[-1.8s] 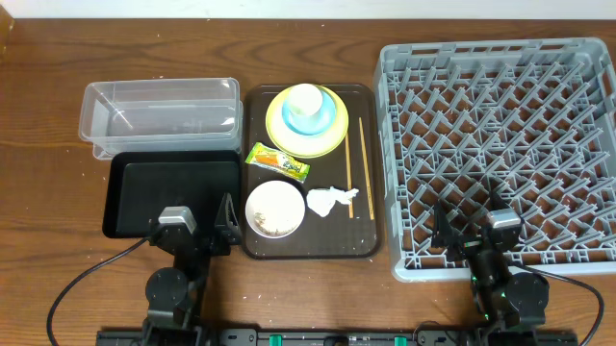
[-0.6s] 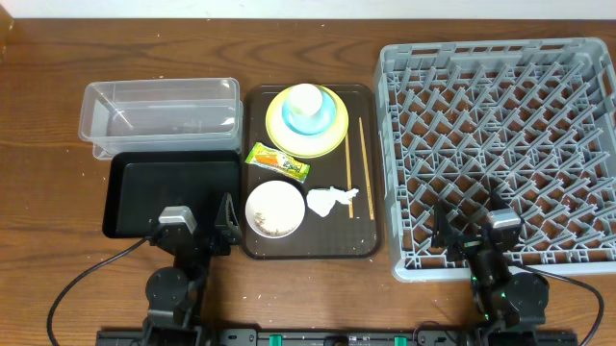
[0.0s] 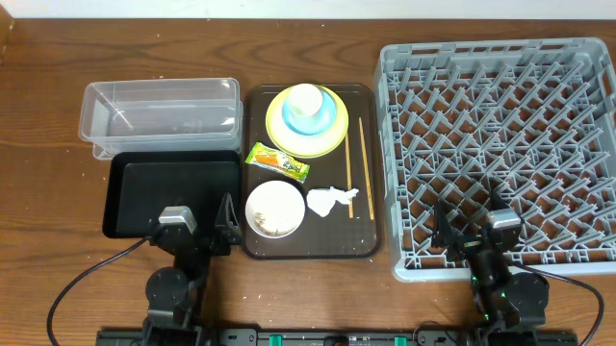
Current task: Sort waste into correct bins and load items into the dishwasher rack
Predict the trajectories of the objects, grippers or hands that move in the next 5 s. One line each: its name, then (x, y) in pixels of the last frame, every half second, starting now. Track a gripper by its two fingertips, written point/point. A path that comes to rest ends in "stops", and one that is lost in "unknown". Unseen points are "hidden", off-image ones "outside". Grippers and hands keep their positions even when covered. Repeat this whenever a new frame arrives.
robot's left gripper: (182, 198)/(227, 195) (181, 198)/(227, 195) (182, 198)/(227, 195) (191, 199)/(236, 200) (184, 214)/(233, 211) (200, 221)/(240, 214) (255, 206)/(262, 206) (288, 203)/(305, 205) (295, 208)/(310, 211) (298, 214)/(307, 215) (301, 212)/(302, 212)

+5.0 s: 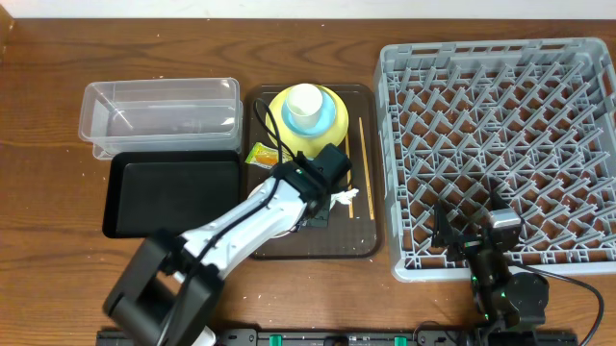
white bowl: (275, 209) (234, 198) (192, 187) (166, 197) (171, 190) (175, 177) (166, 175) (164, 178) (169, 179) (186, 182) (233, 200)
rice: hidden hidden hidden (154, 206) (167, 199) (168, 202) (161, 211) (161, 213) (162, 213) (161, 211) (160, 208)
robot's left gripper: (301, 212)/(302, 212) (286, 200)/(287, 200) (224, 183)/(225, 182) (177, 182)/(178, 181) (185, 173)/(186, 172) (176, 162)/(176, 162) (156, 165)/(156, 165) (158, 169)/(158, 169) (155, 166)/(155, 166) (179, 165)/(179, 165) (258, 196)/(259, 195)

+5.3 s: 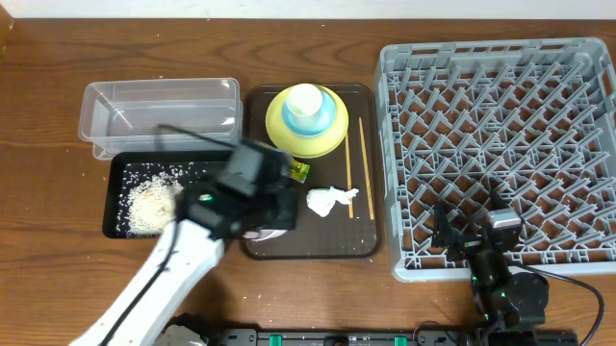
white bowl: (262, 210) (274, 217) stops
wooden chopstick: (348, 167) (348, 167) (348, 167) (348, 167) (348, 167) (348, 167) (348, 167) (348, 167) (352, 167) (383, 156) (413, 145)
robot's left gripper: (292, 209)/(293, 209) (300, 218)/(301, 218) (290, 215)/(306, 216) (201, 168)/(232, 158) (157, 191)/(193, 169) stops
robot's right gripper: (437, 201)/(488, 192) (437, 201)/(488, 192) (439, 196)/(492, 184) (451, 186)/(508, 177) (416, 126)/(444, 124) (364, 146)/(368, 146) (352, 154)/(358, 153) (346, 156)/(356, 155) (351, 158)/(351, 158) (356, 132)/(356, 132) (428, 113)/(428, 113)

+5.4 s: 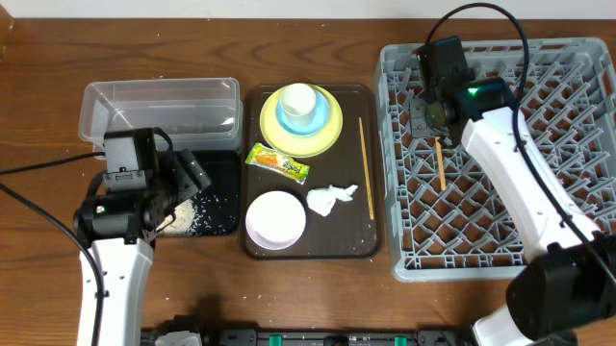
wooden chopstick: (437, 136) (416, 135) stops
robot's right gripper: (434, 120)/(434, 120) (424, 128)/(436, 126) (369, 133)/(379, 132) (344, 146)/(356, 143) (353, 158)/(364, 156) (353, 161)/(364, 160) (355, 159)/(367, 159) (362, 163)/(373, 163) (355, 165)/(364, 165) (353, 168)/(356, 167) (356, 164)/(356, 164)

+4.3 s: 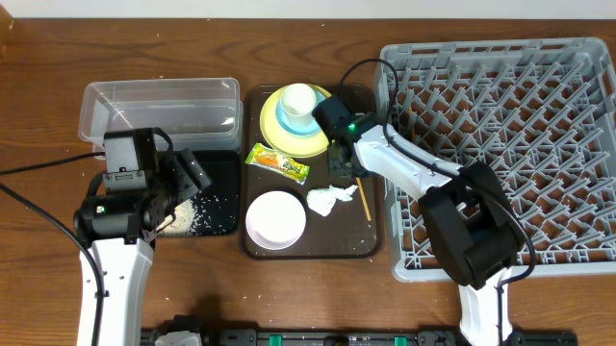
wooden chopstick: (356, 171) (357, 173) (399, 135) (435, 130) (438, 139) (433, 148) (430, 153) stops
robot's left gripper: (154, 193)/(196, 167) (154, 193)/(196, 167) (154, 193)/(196, 167) (154, 192)/(196, 167) (154, 193)/(196, 167) (154, 193)/(196, 167) (154, 193)/(196, 167) (154, 193)/(196, 167) (154, 193)/(196, 167) (155, 180)/(196, 155) (257, 175)/(284, 171)
robot's right gripper: (351, 167)/(357, 166) (355, 168)/(355, 168) (385, 117)/(385, 117) (441, 122)/(441, 122) (433, 132)/(433, 132) (433, 133)/(437, 133) (428, 129)/(437, 129) (349, 142)/(359, 138) (321, 184)/(337, 167) (363, 120)/(408, 97) (398, 105)/(448, 88)

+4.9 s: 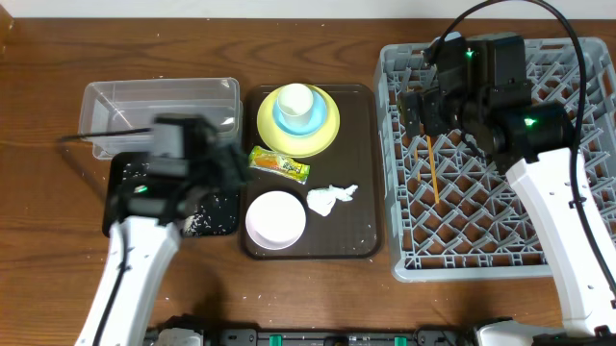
crumpled white napkin: (329, 199) (329, 199) (329, 199) hidden hidden hidden (333, 164) hidden hidden (206, 120) (206, 120)
robot's left gripper: (226, 170)/(253, 161) (312, 188)/(337, 200) (323, 193)/(343, 210) (325, 195)/(340, 209) (321, 175)/(341, 194) (309, 179)/(329, 198) (320, 188)/(322, 190) (258, 111)/(261, 112) (181, 107)/(192, 104) (196, 128)/(208, 124) (240, 212)/(241, 212)

